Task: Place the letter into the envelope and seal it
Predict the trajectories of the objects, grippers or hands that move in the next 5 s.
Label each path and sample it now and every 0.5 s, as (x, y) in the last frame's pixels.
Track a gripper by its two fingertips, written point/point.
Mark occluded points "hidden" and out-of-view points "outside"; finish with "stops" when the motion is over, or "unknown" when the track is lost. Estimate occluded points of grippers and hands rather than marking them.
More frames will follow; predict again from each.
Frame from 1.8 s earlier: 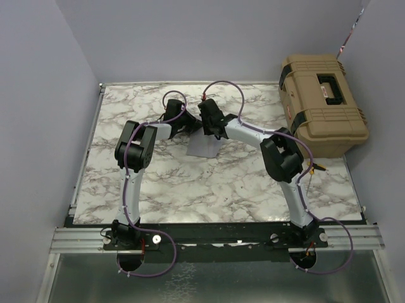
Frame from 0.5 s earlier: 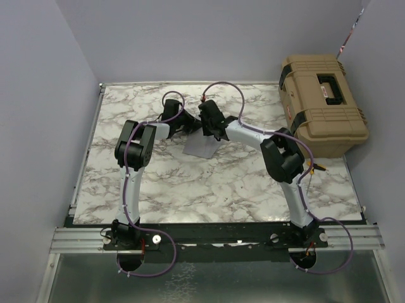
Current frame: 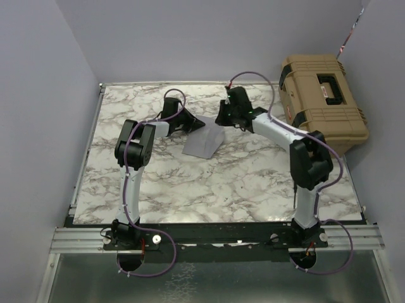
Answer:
green and white glue stick: hidden (235, 142) (244, 152) (247, 146) (249, 145) (250, 145) (251, 145) hidden hidden hidden hidden
robot's left gripper: (204, 124)/(204, 124) (201, 126)/(205, 121) (193, 138)/(199, 133) (190, 137)/(197, 130) (190, 136)/(197, 130) (193, 132)/(195, 130) (192, 138)/(192, 138) (192, 143)/(192, 143) stops
robot's right gripper: (217, 121)/(220, 121) (231, 140)/(234, 141) (240, 150)/(243, 152) (242, 141)/(245, 144) (247, 142)/(253, 148) (254, 140)/(257, 142) (231, 139)/(231, 139) (222, 143)/(222, 143) (213, 138)/(213, 138) (209, 136)/(211, 136) (206, 138)/(209, 137)

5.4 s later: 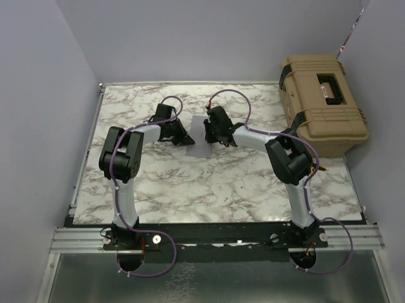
grey envelope: (201, 136) (202, 136) (202, 136) (202, 137) (202, 137) (203, 137) (204, 137) (205, 138) (206, 140) (206, 142) (207, 144)
robot's left gripper: (195, 141)/(195, 141) (202, 127)/(202, 127) (205, 133)/(205, 133) (203, 135)/(203, 135) (203, 135)/(203, 135) (203, 136)/(203, 136) (203, 136)/(203, 136) (201, 133)/(201, 133) (201, 120)/(201, 120) (201, 124)/(201, 124) (200, 125)/(200, 125)
robot's right gripper: (207, 138)/(210, 138) (208, 139)/(212, 137) (208, 140)/(210, 139) (210, 139)/(212, 138) (209, 136)/(210, 135) (206, 134)/(208, 134) (205, 131)/(210, 129) (206, 131)/(209, 130) (206, 134)/(211, 131) (204, 136)/(214, 131) (203, 131)/(205, 130)

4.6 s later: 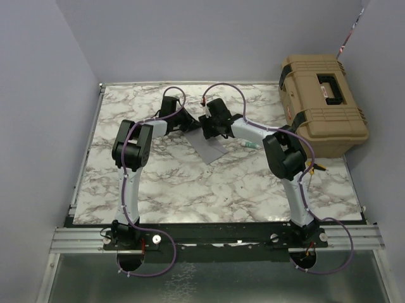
robot's right gripper: (205, 135)/(214, 131) (202, 133)/(204, 132) (201, 134)/(202, 133) (202, 141)/(203, 141) (204, 142)/(204, 142) (205, 140)/(206, 140) (206, 136)/(207, 136) (210, 139)/(211, 139) (213, 141)/(214, 140) (218, 143)/(219, 142) (223, 143)/(224, 142)

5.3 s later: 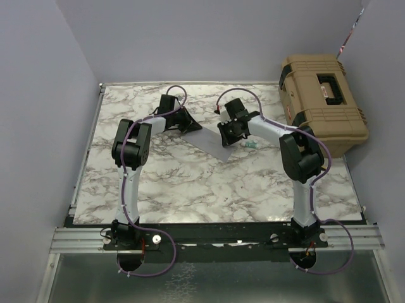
green and white glue stick: (251, 145) (251, 145) (251, 145) hidden hidden hidden hidden (228, 101) (221, 100) (216, 99) (215, 94)
robot's left gripper: (200, 127)/(200, 127) (196, 120)/(204, 113) (176, 120)/(190, 114) (172, 126)/(186, 122) (172, 128)/(186, 124) (173, 129)/(187, 125) (173, 128)/(188, 124) (188, 112)/(199, 108) (207, 94)/(214, 97) (220, 96)/(221, 96) (220, 91)/(221, 91)
robot's right gripper: (223, 146)/(224, 145) (225, 127)/(232, 126) (250, 133)/(259, 137) (250, 147)/(256, 145) (247, 149)/(256, 143) (247, 148)/(255, 143) (251, 146)/(252, 146) (230, 109)/(231, 109) (215, 103)/(216, 102) (215, 106)/(215, 106) (214, 112)/(215, 109)

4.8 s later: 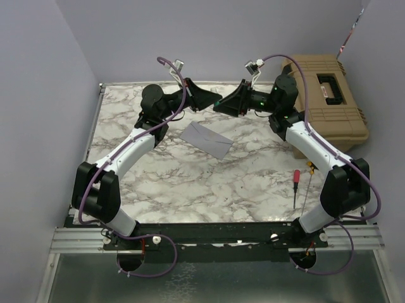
green and white glue stick: (216, 98) (215, 88) (214, 87) (211, 84) (203, 82) (199, 83) (204, 84) (206, 85) (209, 85) (204, 82) (184, 77)
robot's left gripper: (220, 95)/(221, 95) (219, 83)/(220, 83) (219, 81)/(219, 81) (218, 81)/(219, 81) (206, 77)/(207, 77) (199, 80)/(200, 80) (204, 75)/(205, 75) (210, 79)/(211, 79) (213, 79)/(213, 80) (209, 76)/(210, 77) (186, 70)/(188, 70)
robot's right gripper: (214, 108)/(215, 105) (217, 107)/(216, 105) (215, 101)/(214, 100) (213, 98)/(212, 97) (202, 92)/(203, 91) (199, 93)/(203, 90) (212, 105)/(220, 95) (214, 105)/(210, 98) (212, 99)/(209, 95) (203, 94)/(203, 94) (190, 84)/(191, 83)

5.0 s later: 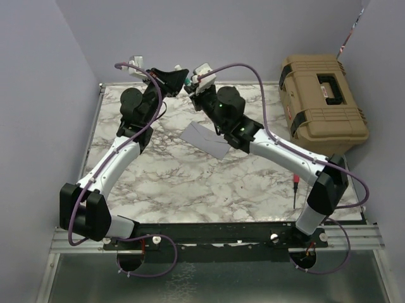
green and white glue stick: (184, 77) (187, 83) (189, 85) (192, 86) (195, 86) (189, 84) (179, 83) (184, 86) (190, 88) stops
robot's left gripper: (187, 70)/(188, 70) (190, 76)/(191, 76) (197, 80)/(198, 80) (198, 77)/(199, 78) (198, 80)/(199, 80) (197, 79)/(197, 79) (180, 74)/(181, 74) (186, 79)/(187, 79) (195, 80)/(196, 80) (196, 81)/(197, 82) (197, 83)/(197, 83)
robot's right gripper: (190, 84)/(191, 83) (198, 99)/(209, 89) (205, 102)/(205, 94) (204, 102)/(200, 96) (199, 98)/(196, 94) (193, 99)/(193, 98) (182, 88)/(183, 87) (182, 102)/(198, 89) (192, 106)/(200, 94) (189, 106)/(192, 101) (189, 101)/(190, 100)

